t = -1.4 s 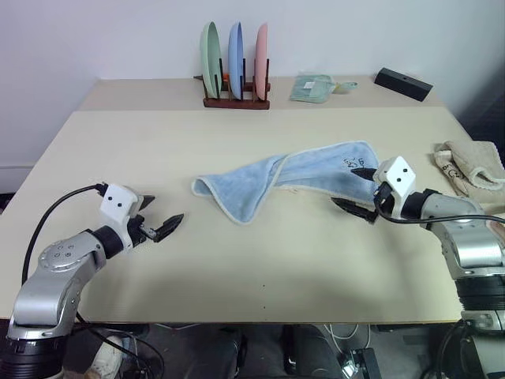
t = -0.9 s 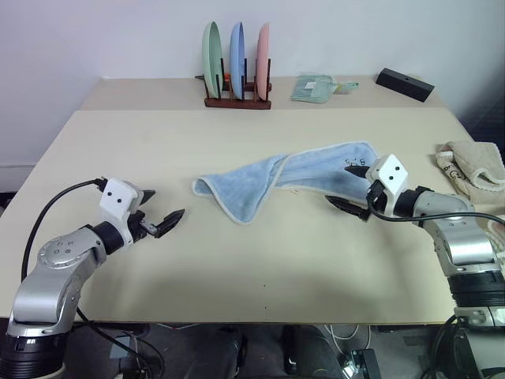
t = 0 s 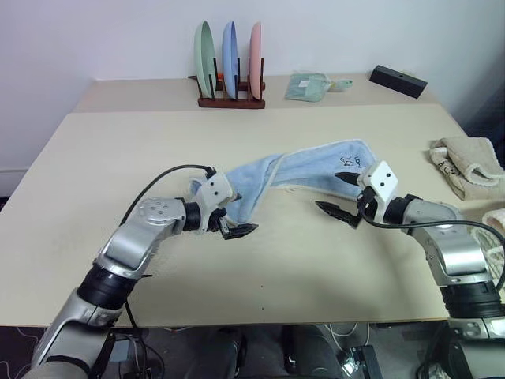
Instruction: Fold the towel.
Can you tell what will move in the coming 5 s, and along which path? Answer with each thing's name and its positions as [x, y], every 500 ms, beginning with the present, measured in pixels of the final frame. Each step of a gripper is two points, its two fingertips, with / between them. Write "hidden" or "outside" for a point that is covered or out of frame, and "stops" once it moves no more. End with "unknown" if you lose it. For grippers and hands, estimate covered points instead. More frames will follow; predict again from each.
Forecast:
light blue towel: [289, 178] [288, 177] [287, 176] [276, 182] [242, 198] [242, 198] [249, 206] [258, 211] [261, 212] [262, 212] [258, 188]
left gripper: [242, 197]/[259, 225] [242, 202]/[253, 220] [242, 206]/[248, 215] [198, 216]/[201, 220] [159, 249]/[163, 253] [162, 248]/[165, 252] [164, 243]/[168, 247] [168, 239]/[172, 243] [172, 237]/[176, 241] [174, 237]/[178, 241] [162, 185]/[165, 188]
right gripper: [335, 174]/[315, 201] [337, 179]/[315, 205] [339, 184]/[316, 209] [341, 181]/[317, 206] [350, 155]/[331, 185] [337, 166]/[322, 180] [339, 197]/[333, 203] [356, 181]/[342, 195] [351, 164]/[330, 182] [337, 173]/[325, 182] [341, 146]/[339, 150]

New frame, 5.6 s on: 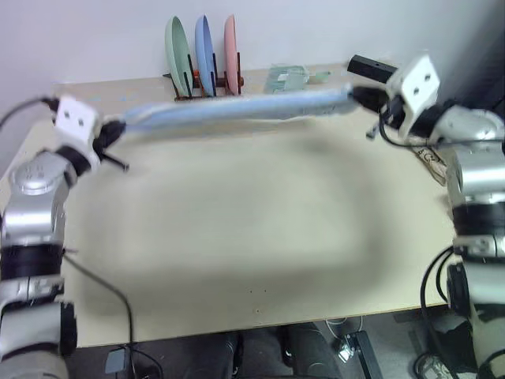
light blue towel: [237, 111] [243, 190] [246, 195] [246, 193] [245, 192] [245, 193] [245, 193] [245, 193] [246, 193] [266, 195] [269, 196]
left gripper: [124, 122]/[126, 126] [138, 210]/[142, 213] [143, 186]/[147, 189] [150, 186]/[153, 188] [153, 176]/[157, 178] [121, 162]/[145, 167] [184, 166]/[207, 183] [229, 178]/[248, 203] [246, 189]/[264, 216] [244, 189]/[261, 216] [239, 186]/[256, 212]
right gripper: [351, 90]/[348, 94] [352, 187]/[349, 192] [351, 172]/[348, 176] [337, 166]/[335, 170] [335, 172]/[332, 176] [373, 168]/[362, 178] [365, 201]/[346, 204] [346, 207]/[338, 207] [338, 198]/[334, 201] [357, 189]/[353, 192] [324, 186]/[320, 188]

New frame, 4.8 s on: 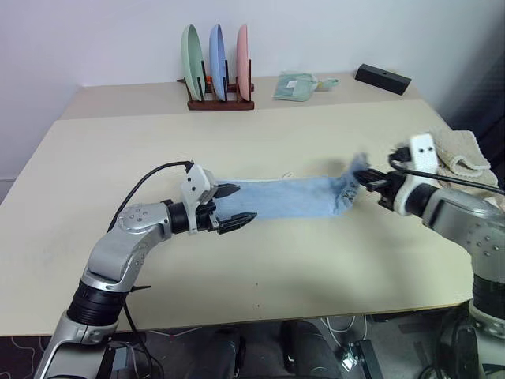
light blue towel: [278, 195] [255, 198] [252, 198] [251, 199] [252, 199] [253, 199] [256, 199] [249, 198] [215, 192] [221, 197] [218, 197]
left gripper: [241, 187]/[257, 213] [237, 183]/[255, 209] [220, 181]/[240, 205] [199, 191]/[221, 211] [185, 212]/[211, 223] [192, 216]/[207, 218] [193, 204]/[197, 205] [179, 195]/[183, 198] [153, 162]/[156, 165] [244, 197]/[248, 200] [234, 198]/[256, 213]
right gripper: [357, 171]/[353, 174] [274, 207]/[270, 210] [286, 195]/[275, 215] [284, 191]/[276, 206] [283, 180]/[277, 188] [289, 157]/[275, 181] [289, 151]/[270, 182] [289, 154]/[269, 184] [289, 155]/[270, 185] [290, 156]/[271, 187] [293, 159]/[273, 189]

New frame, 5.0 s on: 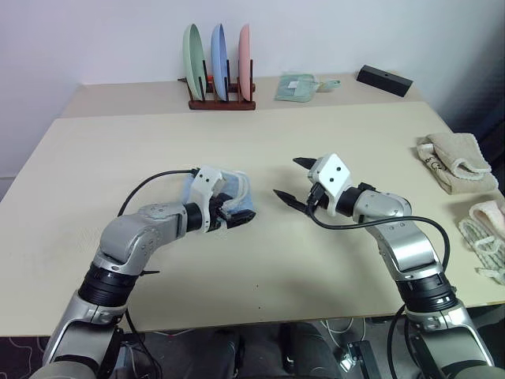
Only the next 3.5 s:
light blue towel: [218, 197] [215, 199] [213, 200] [211, 201] [211, 201] [276, 193] [341, 186] [379, 193]
left gripper: [234, 198]/[256, 213] [220, 197]/[236, 207] [206, 195]/[216, 201] [187, 188]/[192, 189] [185, 210]/[189, 215] [203, 196]/[207, 201] [220, 182]/[225, 186] [238, 173]/[243, 177]
right gripper: [293, 159]/[273, 189] [272, 174]/[258, 195] [251, 188]/[243, 200] [244, 187]/[236, 198] [257, 198]/[236, 205] [311, 193]/[296, 199] [365, 188]/[356, 193] [394, 205]/[389, 208]

